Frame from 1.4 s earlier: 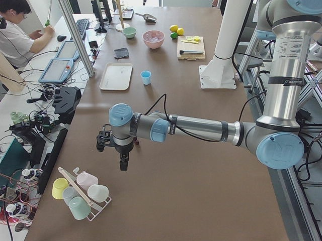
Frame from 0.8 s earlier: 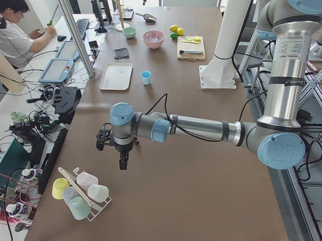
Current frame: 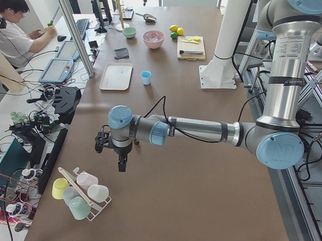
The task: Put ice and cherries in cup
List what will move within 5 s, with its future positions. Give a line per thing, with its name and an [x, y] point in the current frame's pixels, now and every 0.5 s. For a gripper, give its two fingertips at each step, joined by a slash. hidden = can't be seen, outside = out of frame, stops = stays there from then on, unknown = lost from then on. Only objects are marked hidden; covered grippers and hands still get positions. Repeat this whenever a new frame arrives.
robot's left gripper: [124, 169]/[126, 152] [124, 165]/[126, 148] [122, 161]/[124, 144] [119, 155]/[121, 139] [117, 153]/[119, 136] [115, 150]/[117, 133] [115, 150]/[117, 133] stops
robot's right gripper: [144, 4]/outside [144, 4]/[144, 0] [144, 8]/[144, 4] [145, 17]/[145, 13] [150, 28]/[149, 23] [154, 34]/[153, 30] [155, 38]/[154, 35] [155, 39]/[153, 35] [155, 39]/[154, 35] [155, 38]/[154, 37] [153, 36]/[153, 35]

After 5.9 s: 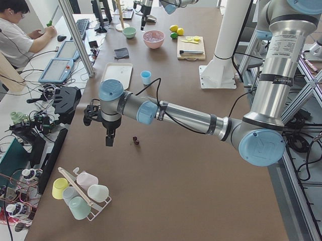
clear ice cube: [142, 30] [145, 40] [147, 50] [145, 60] [142, 69] hidden hidden hidden hidden hidden hidden
robot's right gripper: [141, 29]/[141, 28] [142, 38]/[142, 37] [146, 50]/[146, 49] [142, 63]/[142, 62] [140, 69]/[140, 67] [142, 70]/[142, 68] [144, 56]/[144, 52] [142, 35]/[141, 32] [143, 29]/[143, 25] [145, 30]/[145, 26] [148, 34]/[148, 30]

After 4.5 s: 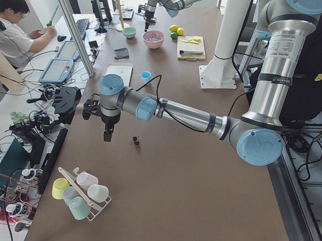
clear ice cube: hidden hidden hidden hidden hidden hidden hidden [146, 29] [144, 40] [143, 50] [142, 60]
robot's left gripper: [109, 140]/[113, 124] [109, 139]/[112, 123] [108, 139]/[112, 123] [108, 138]/[112, 122] [108, 138]/[112, 122] [108, 138]/[112, 123] [109, 139]/[113, 123] [110, 138]/[114, 123] [110, 137]/[114, 121] [110, 134]/[114, 119] [110, 133]/[115, 118]
robot's right gripper: [145, 30]/[145, 26] [148, 34]/[148, 30] [151, 37]/[152, 33] [153, 40]/[154, 36] [154, 40]/[154, 37] [153, 39]/[153, 37] [150, 33]/[150, 32] [145, 26]/[145, 25] [142, 35]/[142, 34] [143, 47]/[143, 46] [140, 59]/[140, 57]

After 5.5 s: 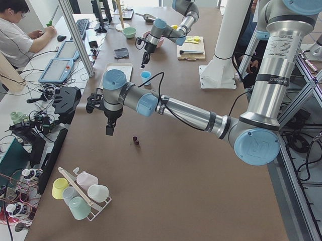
robot's right gripper: [141, 66]/[141, 65] [144, 70]/[144, 69] [145, 69]/[144, 65] [140, 55]/[138, 51] [134, 36]/[134, 32] [142, 27]/[143, 23] [146, 29]/[149, 24] [149, 33]/[152, 28] [152, 37]/[155, 33] [155, 40]/[157, 36] [155, 40]/[157, 37]

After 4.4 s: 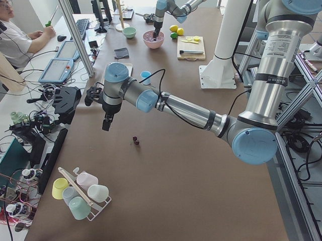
clear ice cube: hidden hidden hidden hidden [151, 37] [142, 36] [142, 47] [142, 59] [143, 72] [145, 74] hidden
robot's left gripper: [107, 130]/[112, 115] [107, 131]/[112, 116] [107, 130]/[112, 116] [106, 129]/[112, 115] [106, 128]/[112, 113] [108, 127]/[113, 112] [109, 125]/[115, 111] [111, 125]/[117, 111] [112, 126]/[117, 112] [111, 124]/[117, 110] [112, 111]/[118, 99]
robot's right gripper: [154, 39]/[156, 35] [155, 40]/[157, 36] [155, 40]/[157, 36] [155, 40]/[156, 38] [151, 35]/[152, 34] [142, 34]/[142, 32] [140, 44]/[140, 43] [140, 61]/[140, 59] [142, 71]/[141, 69] [144, 72]/[143, 69] [139, 55]/[139, 51]

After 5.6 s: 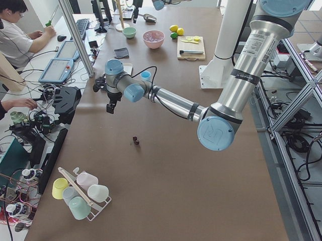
dark red cherries: [136, 141] [136, 141] [136, 141] [136, 141] [136, 141] [136, 141] [136, 140] [136, 138] [136, 136] [130, 116] [123, 97]
robot's left gripper: [112, 112]/[119, 101] [110, 125]/[116, 113] [110, 135]/[116, 123] [111, 141]/[117, 129] [120, 139]/[124, 127] [129, 146]/[133, 134] [133, 144]/[137, 132] [134, 144]/[137, 134] [133, 136]/[134, 132] [127, 133]/[128, 129] [119, 102]/[120, 99]
robot's right gripper: [134, 23]/[133, 20] [139, 10]/[137, 7] [143, 2]/outside outside outside outside outside outside outside outside outside

